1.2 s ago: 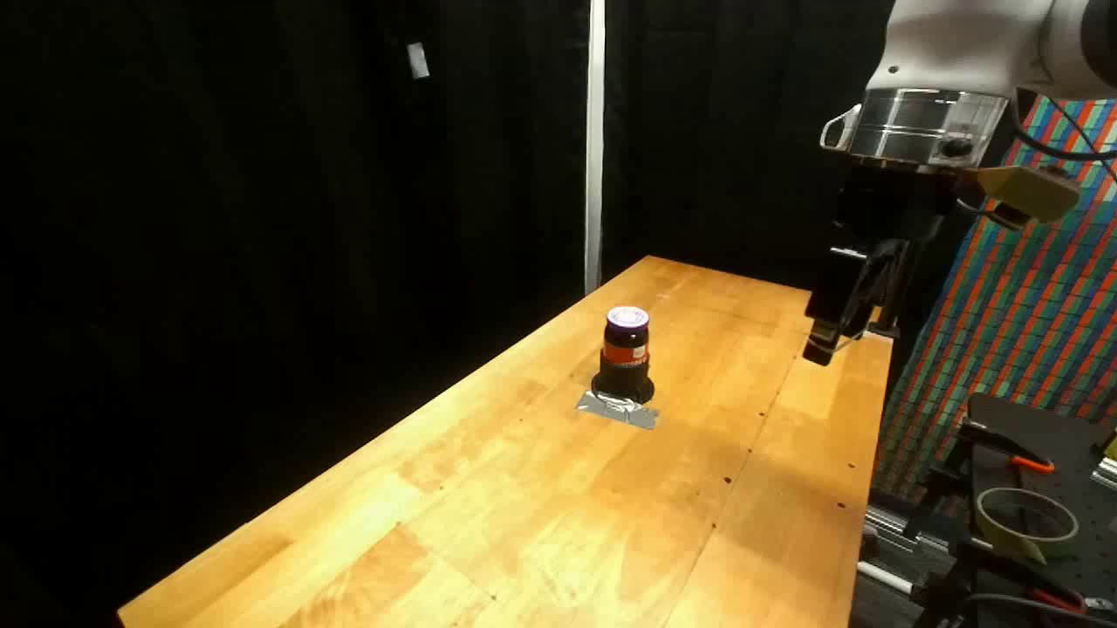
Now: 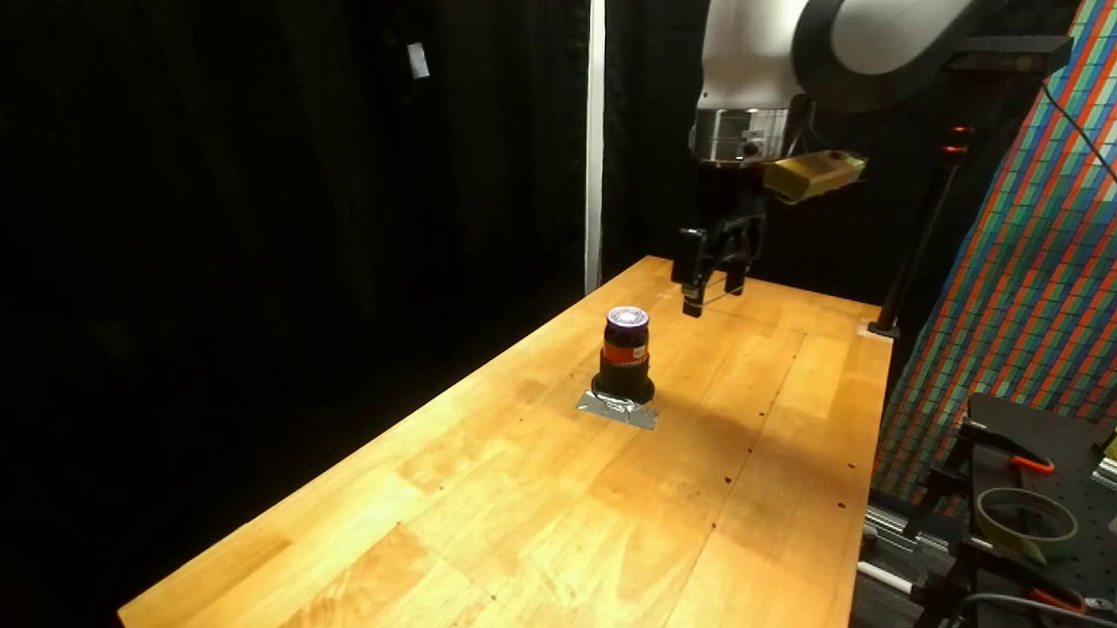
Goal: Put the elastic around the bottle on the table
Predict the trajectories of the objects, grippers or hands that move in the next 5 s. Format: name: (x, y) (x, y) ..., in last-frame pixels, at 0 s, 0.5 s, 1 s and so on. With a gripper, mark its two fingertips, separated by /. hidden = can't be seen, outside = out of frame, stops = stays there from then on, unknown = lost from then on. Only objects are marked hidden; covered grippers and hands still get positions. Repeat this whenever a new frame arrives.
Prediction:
rubber band: (712, 297) (649, 294) (621, 299) (615, 306) (616, 310) (618, 314) (615, 314) (630, 326) (646, 335) (639, 337) (634, 338)
gripper: (733, 292)/(695, 313) (658, 297)/(621, 313) (635, 302)/(598, 317) (639, 314)/(602, 329) (644, 322)/(609, 337) (638, 319)/(601, 332) (632, 318)/(595, 329) (653, 333)/(618, 347) (671, 342)/(639, 356) (667, 356)/(650, 365) (671, 367)/(669, 367)

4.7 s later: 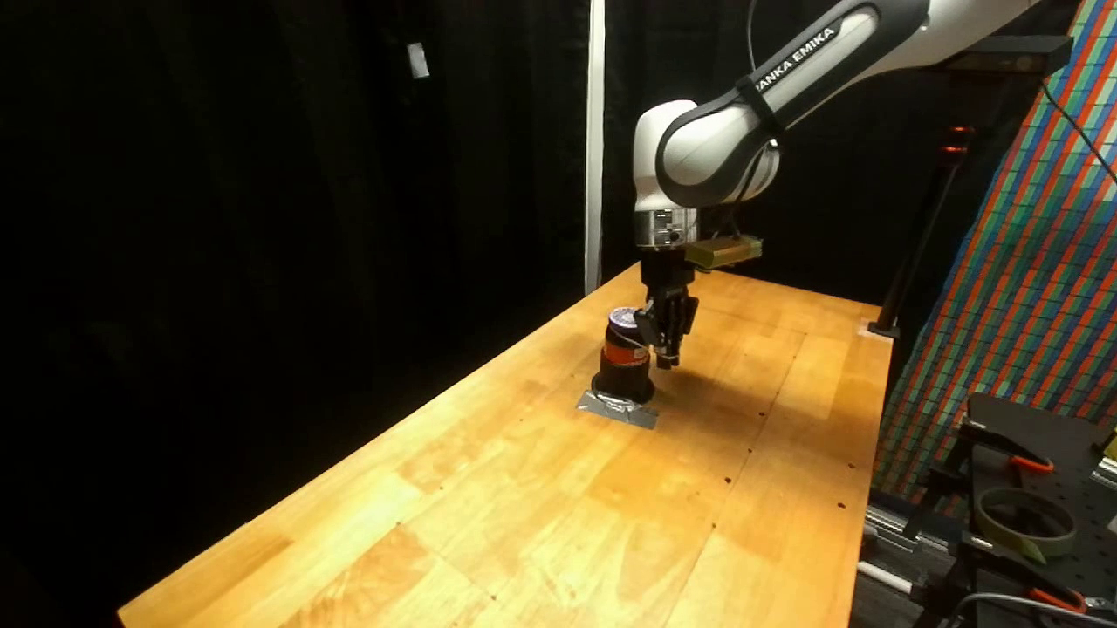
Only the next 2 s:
gripper: (673, 364)/(664, 368) (662, 359)/(660, 360) (661, 350)/(658, 350) (658, 331)/(655, 331) (665, 322)/(656, 321)

